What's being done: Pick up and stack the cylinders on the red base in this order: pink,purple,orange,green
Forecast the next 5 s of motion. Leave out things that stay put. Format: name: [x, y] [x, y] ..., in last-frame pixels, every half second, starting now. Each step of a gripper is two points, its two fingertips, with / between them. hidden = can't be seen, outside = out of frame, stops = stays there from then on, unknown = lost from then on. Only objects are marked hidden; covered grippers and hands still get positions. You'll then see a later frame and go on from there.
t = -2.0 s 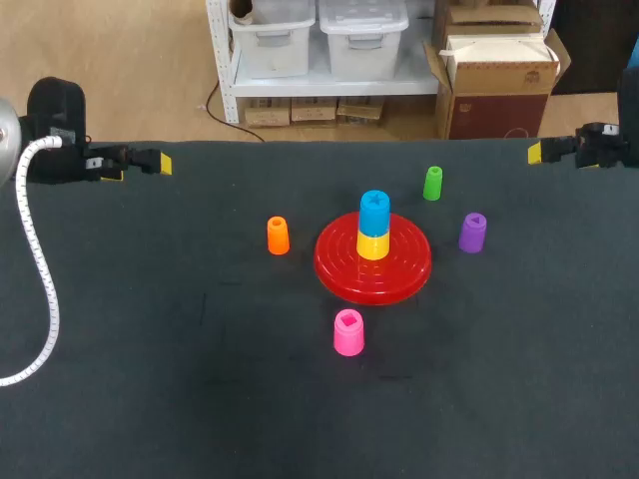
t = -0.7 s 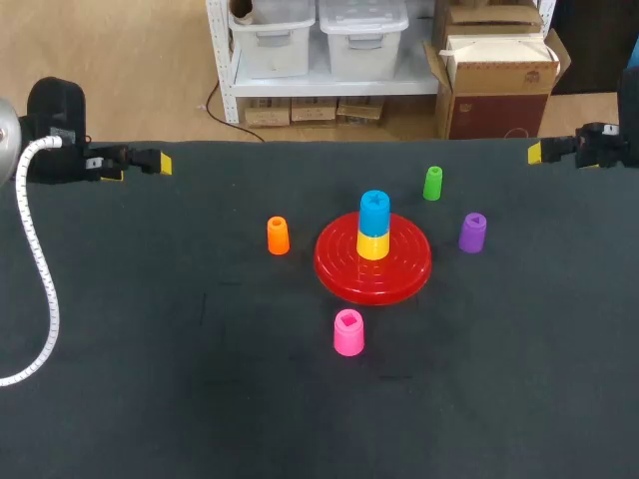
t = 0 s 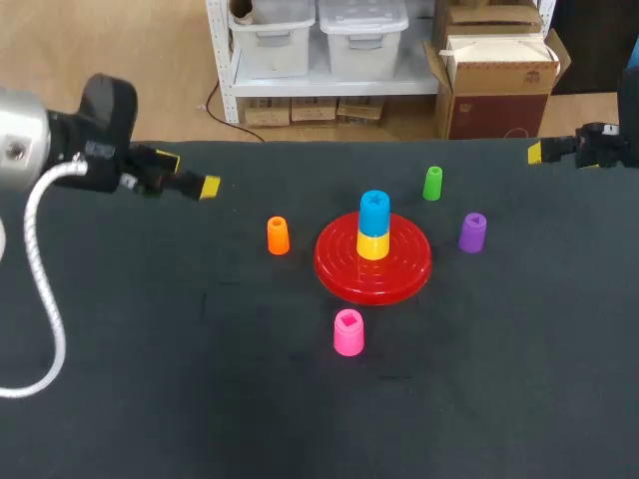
robot's left gripper: [175, 165]/[212, 187] [173, 188]/[185, 232] [177, 188]/[168, 241] [194, 178]/[186, 229] [197, 179]/[193, 229] stops
robot's right gripper: [532, 158]/[577, 161] [532, 158]/[577, 161] [532, 158]/[577, 161] [532, 158]/[577, 161] [532, 158]/[577, 161] [514, 169]/[558, 166] [402, 216]/[446, 195] [350, 279]/[398, 252] [345, 298]/[397, 277] [339, 317]/[391, 290] [313, 330]/[366, 298]

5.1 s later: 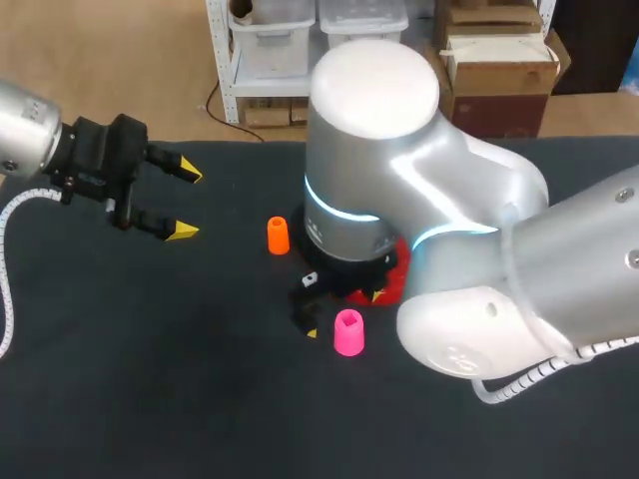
pink cylinder: [348, 332] [348, 333] [348, 334] [352, 312] [359, 276] [367, 239] [374, 202] [381, 191] [378, 194] stops
robot's right gripper: [313, 329]/[366, 297] [327, 339]/[378, 309] [330, 335]/[368, 312] [342, 308]/[363, 296] [388, 196]/[408, 183] [368, 178]/[385, 166] [367, 180]/[385, 168] [368, 186]/[387, 177] [372, 188]/[390, 179] [349, 188]/[389, 172] [379, 172]/[435, 155]

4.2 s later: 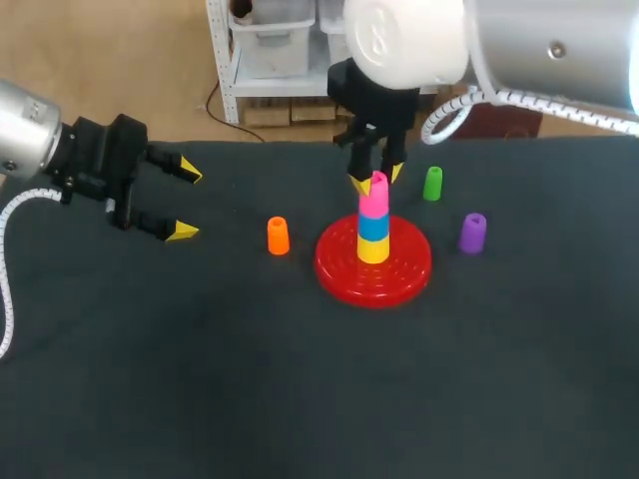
purple cylinder: [472, 233] [472, 233] [472, 233] [472, 233] [472, 233] [472, 233] [472, 233] [472, 233] [445, 206] [418, 179] [391, 152]
robot's right gripper: [366, 193]/[386, 183] [345, 175]/[398, 156] [426, 181]/[482, 163] [475, 226]/[523, 204] [476, 239]/[516, 215] [460, 233]/[496, 209] [462, 230]/[489, 212] [469, 229]/[485, 219] [470, 169]/[482, 157] [416, 154]/[424, 141] [391, 144]/[398, 132]

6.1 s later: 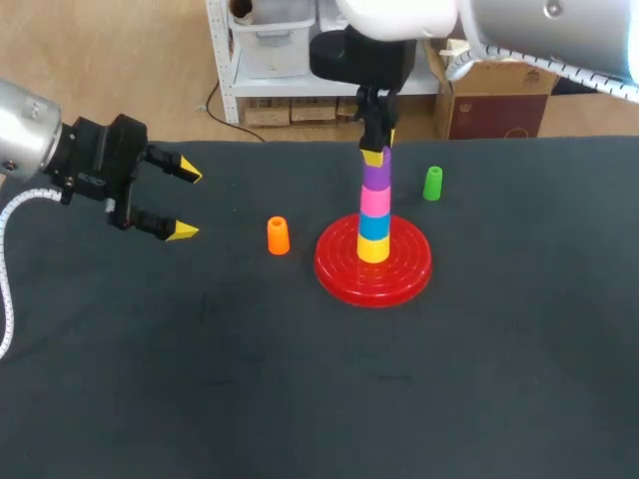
orange cylinder: [278, 236] [278, 236] [278, 236] [278, 236] [278, 236] [278, 236] [289, 201] [301, 167] [318, 146] [342, 143] [365, 141]
robot's right gripper: [376, 163]/[383, 150] [368, 153]/[381, 131] [313, 181]/[328, 140] [275, 239]/[287, 200] [270, 239]/[285, 201] [269, 246]/[284, 211] [276, 237]/[281, 224] [281, 210]/[287, 199] [323, 110]/[331, 98] [376, 110]/[386, 99] [383, 119]/[392, 109]

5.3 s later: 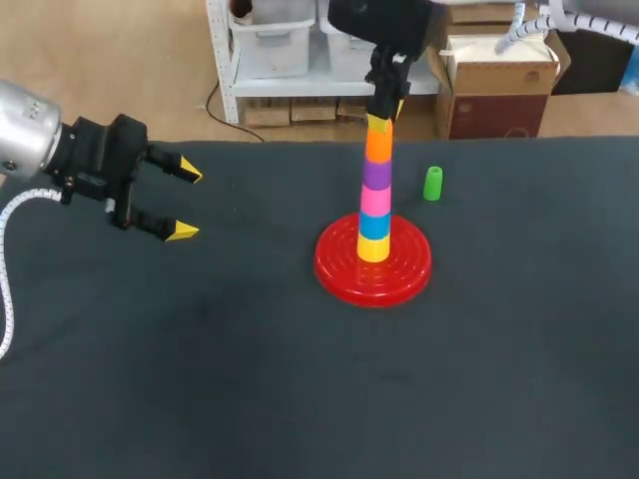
green cylinder: [432, 184] [432, 184] [432, 184] [432, 184] [432, 184] [432, 184] [432, 184] [434, 183] [431, 153] [420, 92] [402, 76]
robot's right gripper: [379, 130]/[387, 120] [369, 131]/[382, 116] [412, 119]/[450, 92] [416, 174]/[457, 152] [416, 188]/[457, 169] [419, 180]/[458, 161] [424, 179]/[454, 165] [426, 177]/[451, 165] [427, 155]/[438, 149] [412, 82]/[420, 73] [397, 59]/[406, 48]

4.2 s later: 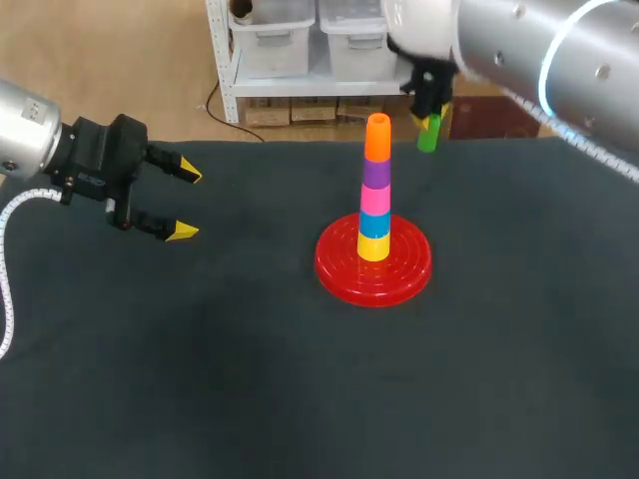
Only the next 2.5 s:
green cylinder: [429, 133] [413, 65] [395, 83] [378, 99] [383, 102] [387, 105]
robot's right gripper: [424, 126]/[435, 119] [406, 58]/[415, 48] [390, 79]/[398, 68] [371, 94]/[379, 82] [378, 98]/[386, 84] [382, 102]/[389, 89]

